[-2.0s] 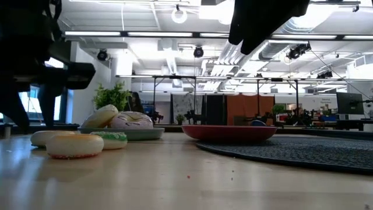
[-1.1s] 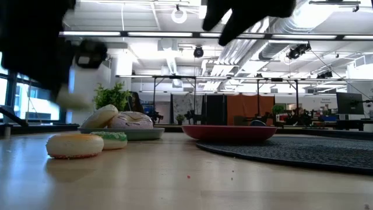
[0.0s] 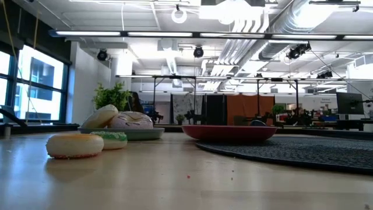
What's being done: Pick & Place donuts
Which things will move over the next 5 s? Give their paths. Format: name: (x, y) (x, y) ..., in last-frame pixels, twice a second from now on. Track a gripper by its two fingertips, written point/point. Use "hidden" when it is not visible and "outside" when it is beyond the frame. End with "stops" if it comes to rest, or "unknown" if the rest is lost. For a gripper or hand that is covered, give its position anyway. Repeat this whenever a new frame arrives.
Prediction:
pale mini donut with green icing: hidden hidden hidden hidden (246, 39) (239, 87) (234, 122) (246, 126) (249, 128) (249, 128) hidden
robot's left gripper: outside outside outside outside outside outside (109, 1)/(82, 1) (108, 2)/(81, 3) (110, 2)/(83, 3) (112, 11)/(88, 13) (124, 15)/(110, 18)
robot's right gripper: outside outside outside outside outside (234, 98)/(235, 99) (225, 117)/(228, 118) (238, 123)/(252, 129) (256, 111)/(263, 115) (265, 120)/(259, 118) (263, 122)/(254, 120)

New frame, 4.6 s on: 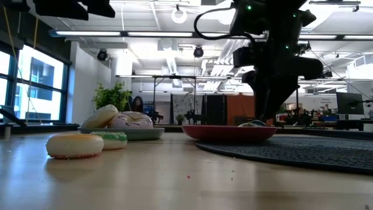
pale mini donut with green icing: (249, 128) hidden hidden hidden hidden (218, 82) (217, 71) (210, 38) (203, 16) stops
robot's left gripper: (112, 15)/(89, 18) (126, 16)/(114, 20) (126, 19)/(116, 23) (126, 19)/(116, 23) (126, 20)/(116, 24) (126, 20)/(116, 24) (139, 22)/(130, 24) (174, 6)/(163, 4) (184, 6)/(172, 2) (203, 6)/(186, 1) (200, 10)/(191, 6)
robot's right gripper: (265, 120)/(257, 118) (264, 125)/(254, 123) (258, 132)/(250, 129) (253, 131)/(251, 130) (254, 134)/(251, 133) (227, 98)/(227, 99) (219, 71)/(219, 71) (214, 23)/(214, 23) (205, 5)/(205, 5) stops

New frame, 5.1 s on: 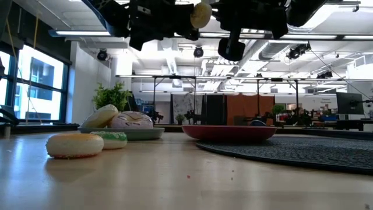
pale mini donut with green icing: (201, 15) (197, 31) (205, 65) (222, 102) (224, 121) (225, 128) hidden hidden hidden hidden hidden
robot's left gripper: (200, 9)/(192, 6) (198, 15)/(197, 15) (197, 61)/(196, 61) (221, 99)/(221, 99) (225, 123)/(222, 120) (219, 124)/(213, 121) (188, 97)/(171, 96) (132, 84)/(113, 83) (125, 102)/(103, 98) (130, 120)/(113, 116) (125, 136)/(107, 132)
robot's right gripper: (204, 7)/(204, 7) (204, 7)/(203, 17) (232, 50)/(237, 64) (244, 51)/(250, 62) (245, 50)/(250, 61) (249, 55)/(254, 65) (251, 58)/(257, 68) (246, 52)/(249, 64) (234, 62)/(237, 75) stops

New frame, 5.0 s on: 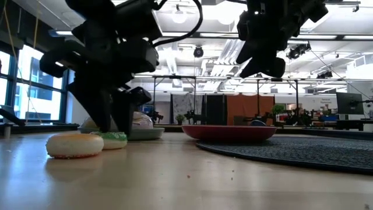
green mini donut with white sprinkles: (108, 141) (108, 140) (114, 134) (167, 104) (220, 98) (244, 114) (254, 123) (256, 126) stops
robot's left gripper: (125, 136)/(107, 132) (119, 136)/(112, 135) (114, 139)/(113, 138) (182, 80)/(182, 80) (224, 100)/(224, 100) (241, 116)/(241, 116) (243, 116)/(239, 119) (197, 80)/(184, 78) (142, 73)/(130, 71) (93, 102)/(77, 97) (101, 125)/(87, 122)
robot's right gripper: (236, 63)/(239, 76) (237, 66)/(241, 78) (237, 66)/(241, 78) (250, 50)/(254, 60) (258, 50)/(262, 60) (276, 44)/(281, 53) (278, 45)/(283, 53) (278, 46)/(283, 55) (263, 48)/(266, 58) (238, 51)/(242, 64) (234, 52)/(240, 65)

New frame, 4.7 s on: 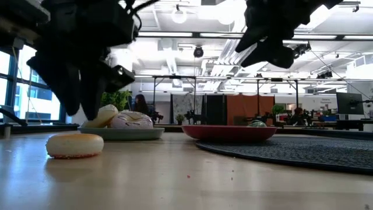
mini donut with red icing: (75, 146) (74, 146) (79, 145) (79, 144) (77, 142) (100, 123) (166, 60) (200, 3) (207, 9) (219, 14) (222, 17)
robot's left gripper: (91, 116)/(76, 113) (98, 131)/(82, 127) (86, 143)/(72, 141) (98, 128)/(85, 127) (99, 139)/(84, 138) (91, 143)/(90, 143) (198, 40)/(198, 40) (201, 3)/(201, 3) outside (222, 12)/(222, 12) (225, 18)/(225, 18)
robot's right gripper: (235, 51)/(240, 65) (234, 52)/(239, 65) (234, 53)/(240, 65) (234, 53)/(240, 66) (235, 53)/(240, 66) (235, 54)/(241, 66) outside/(226, 14) outside outside/(222, 4) outside/(225, 6) (229, 7)/(225, 14)

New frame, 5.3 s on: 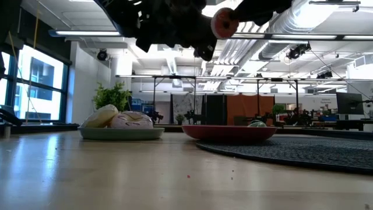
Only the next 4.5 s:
mini donut with red icing: (225, 23) (237, 76) (242, 115) (238, 127) stops
robot's left gripper: (229, 26)/(227, 24) (217, 53)/(210, 45) outside outside outside outside outside (98, 8)/(89, 16) (92, 44)/(84, 52) (89, 57)/(79, 69)
robot's right gripper: (229, 16)/(227, 19) (249, 63)/(249, 64) (235, 116)/(236, 117) (237, 121)/(242, 124) (229, 95)/(236, 96) outside/(229, 5) outside outside/(295, 14) (294, 42)/(292, 57) (292, 48)/(291, 60)

